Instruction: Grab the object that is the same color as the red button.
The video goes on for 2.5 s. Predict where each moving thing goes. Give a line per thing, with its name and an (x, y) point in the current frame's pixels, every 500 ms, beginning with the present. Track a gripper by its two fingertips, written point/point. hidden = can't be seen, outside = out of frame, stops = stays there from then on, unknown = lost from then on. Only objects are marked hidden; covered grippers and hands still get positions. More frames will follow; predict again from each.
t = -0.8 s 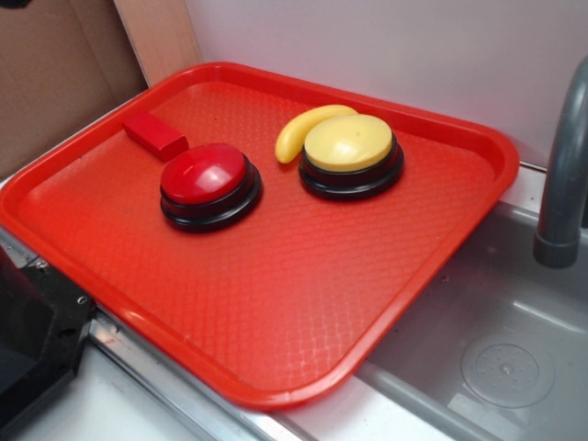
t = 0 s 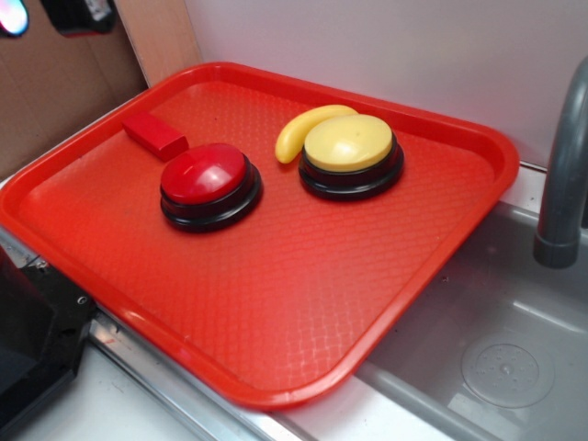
red rectangular block: (155, 136) (155, 136) (155, 136) (155, 136) (160, 134) (153, 110)
black robot gripper: (13, 33)/(70, 32) (61, 88)/(132, 70) (97, 121)/(158, 103) (128, 148)/(176, 130) (139, 143)/(175, 132) (135, 117)/(172, 118)

